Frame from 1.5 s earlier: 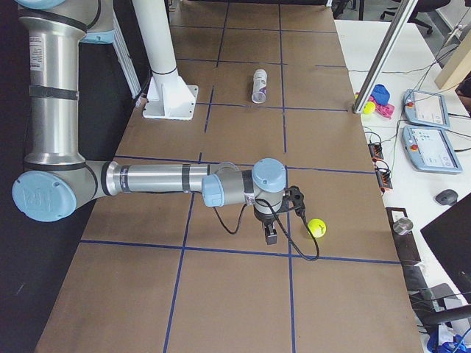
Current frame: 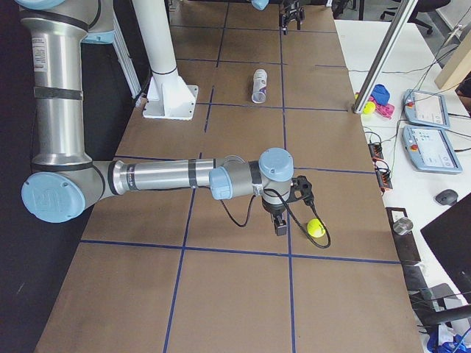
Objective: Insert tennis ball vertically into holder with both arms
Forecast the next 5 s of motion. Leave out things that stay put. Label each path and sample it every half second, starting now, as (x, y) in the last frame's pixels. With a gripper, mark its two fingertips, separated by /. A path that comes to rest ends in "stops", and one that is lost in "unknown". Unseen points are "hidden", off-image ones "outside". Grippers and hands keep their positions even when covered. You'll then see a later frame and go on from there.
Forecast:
tennis ball can: (259, 86) (259, 86) (259, 86) (259, 86) (259, 86) (259, 86) (259, 86) (260, 86) (260, 87) (266, 77) (272, 67)
robot's left gripper: (298, 31)/(286, 35) (286, 55)/(271, 60) (273, 69)/(256, 73) (270, 75)/(254, 77) (265, 83)/(249, 84) (266, 89)/(250, 91) (265, 93)/(250, 95) (266, 94)/(251, 96) (266, 95)/(254, 96) (274, 84)/(261, 87) (280, 74)/(266, 77)

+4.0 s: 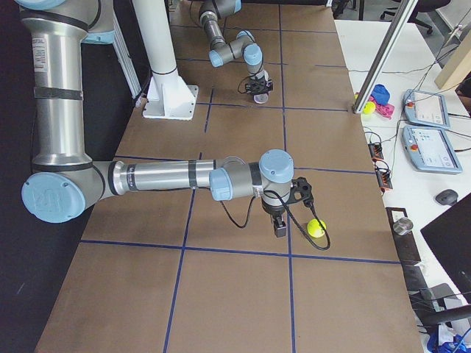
tennis ball can: (261, 87) (266, 76) (272, 66) (272, 66) (269, 72) (266, 79) (263, 86) (261, 90) stops
robot's left gripper: (266, 94)/(254, 96) (274, 84)/(261, 87) (280, 73)/(266, 77) (283, 69)/(269, 72) (278, 64)/(263, 67) (273, 71)/(259, 73) (268, 83)/(254, 85) (269, 82)/(255, 85) stops
robot's right gripper: (271, 208)/(278, 232) (271, 208)/(278, 232) (271, 208)/(278, 232) (271, 208)/(278, 231) (271, 208)/(278, 231) (271, 208)/(278, 231) (271, 207)/(278, 231) (271, 208)/(278, 231) (271, 206)/(279, 229) (279, 185)/(286, 206) (282, 161)/(289, 179)

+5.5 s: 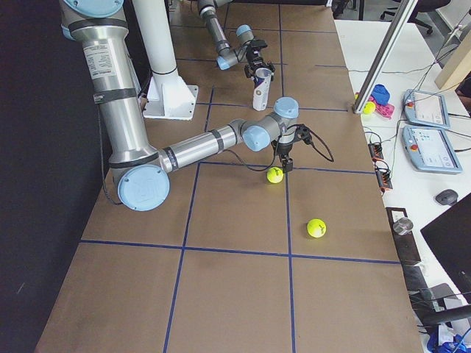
yellow tennis ball: (274, 175) (274, 175) (276, 173) (277, 170) (277, 153) (274, 104) (272, 80) (270, 70) (268, 63) (266, 64) (263, 79)
robot's right gripper: (276, 156)/(285, 172) (271, 163)/(279, 178) (269, 168)/(278, 183) (271, 172)/(276, 182) (276, 151)/(281, 161) (272, 96)/(274, 107) (267, 69)/(267, 79) (268, 59)/(267, 69) (267, 61)/(266, 70) (264, 62)/(263, 71) (264, 60)/(263, 72)

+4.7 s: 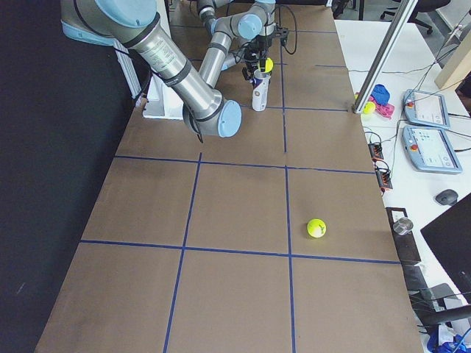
yellow tennis ball: (266, 65) (262, 88) (259, 103) stops
yellow tennis ball: (316, 228) (316, 228) (316, 228) (316, 228) (316, 228) (316, 228) (316, 228) (316, 228) (318, 226) (321, 224) (324, 222)
robot's right gripper: (264, 62)/(263, 72) (264, 60)/(263, 72) (267, 63)/(267, 76) (287, 89)/(291, 102) (304, 130)/(314, 145) (319, 181)/(332, 198) (313, 208)/(327, 225) (309, 216)/(323, 233) (307, 222)/(322, 236) (310, 227)/(322, 238) (316, 219)/(327, 228)

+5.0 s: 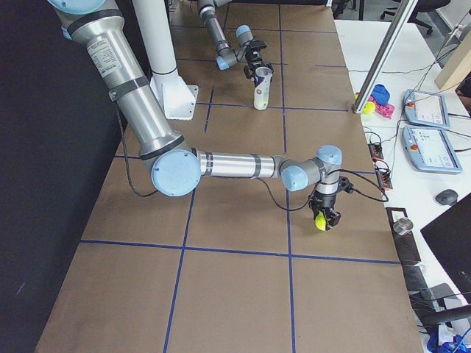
yellow tennis ball: (324, 221) (321, 177) (313, 137) (295, 107) (277, 77) (273, 64) (275, 60) (271, 65) (267, 70) (264, 83) (262, 93)
robot's right gripper: (317, 217)/(327, 227) (321, 178)/(329, 190) (304, 124)/(306, 136) (278, 80)/(278, 90) (268, 66)/(267, 76) (270, 60)/(269, 69) (273, 57)/(271, 66) (269, 58)/(268, 67) (268, 57)/(266, 68) (268, 56)/(266, 68) (270, 64)/(270, 77)

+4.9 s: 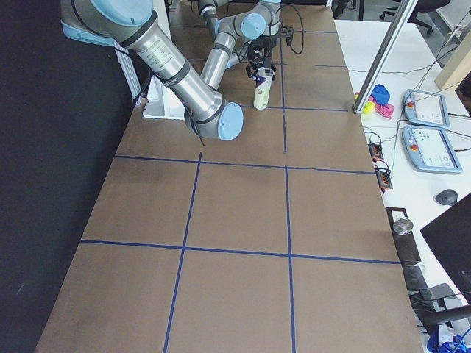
robot's left gripper: (272, 80)/(258, 83) (274, 71)/(258, 74) (285, 60)/(270, 64) (304, 52)/(291, 59) (315, 34)/(303, 43) (313, 21)/(305, 31) (304, 6)/(299, 14) outside/(287, 2) outside outside outside
robot's right gripper: (268, 60)/(268, 73) (275, 76)/(277, 89) (287, 95)/(293, 108) (298, 126)/(308, 142) (287, 168)/(298, 188) (255, 207)/(262, 231) (237, 217)/(240, 242) stops

